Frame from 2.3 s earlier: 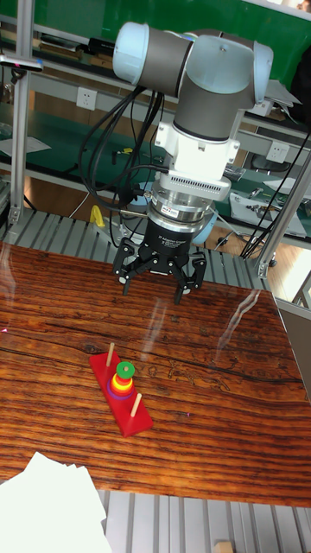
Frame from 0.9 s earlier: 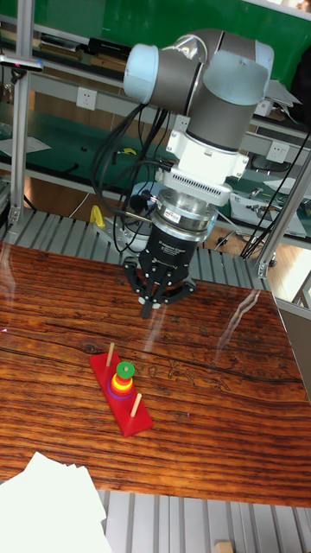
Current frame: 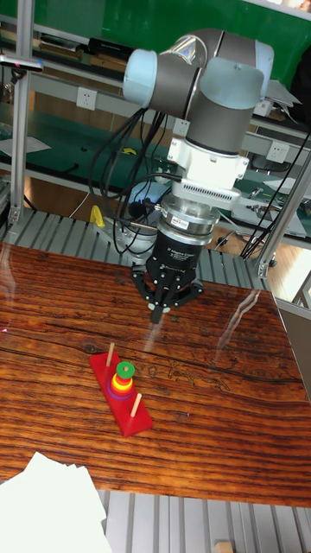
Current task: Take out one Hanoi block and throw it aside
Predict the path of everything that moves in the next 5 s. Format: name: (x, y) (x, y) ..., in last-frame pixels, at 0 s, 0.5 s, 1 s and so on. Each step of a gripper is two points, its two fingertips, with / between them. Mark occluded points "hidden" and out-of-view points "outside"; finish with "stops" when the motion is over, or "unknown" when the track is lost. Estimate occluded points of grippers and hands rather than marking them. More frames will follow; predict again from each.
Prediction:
black two-finger gripper: (153, 322)/(156, 323) (155, 319)/(158, 320) (144, 339)/(158, 340) (135, 355)/(158, 357) (118, 369)/(151, 368) (118, 370)/(148, 369) (114, 371)/(144, 370) (112, 372)/(140, 371) (113, 372)/(139, 371) stops

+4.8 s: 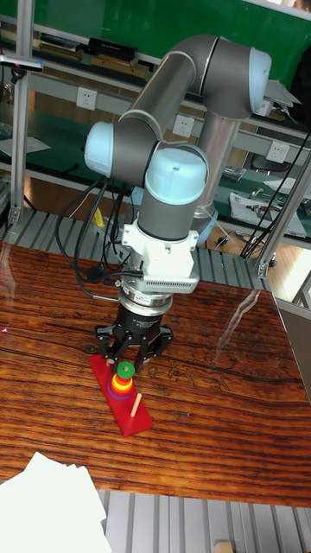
green Hanoi disk: (125, 370) (125, 370) (125, 370) (126, 370) (126, 370) (130, 367) (138, 360) (145, 354) (156, 361) (166, 368) (174, 374)
black two-finger gripper: (115, 372)/(138, 372) (114, 373)/(137, 372) (114, 374)/(137, 373) (115, 374)/(137, 373) (116, 374)/(137, 374) (119, 372)/(140, 371) (128, 364)/(149, 364) (134, 358)/(156, 359) (145, 365)/(166, 366) (156, 371)/(176, 374) (164, 377)/(184, 380)

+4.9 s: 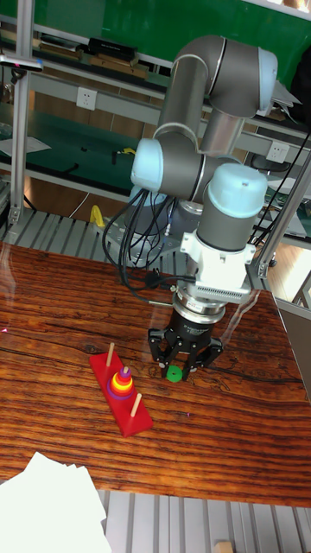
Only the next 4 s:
green Hanoi disk: (174, 374) (171, 378) (168, 383) (165, 387) stops
black two-finger gripper: (164, 377)/(184, 380) (162, 377)/(184, 380) (159, 377)/(184, 381) (157, 377)/(184, 380) (160, 374)/(182, 376) (162, 371)/(181, 373) (158, 373)/(172, 374) (149, 378)/(158, 379) (139, 383)/(143, 384)

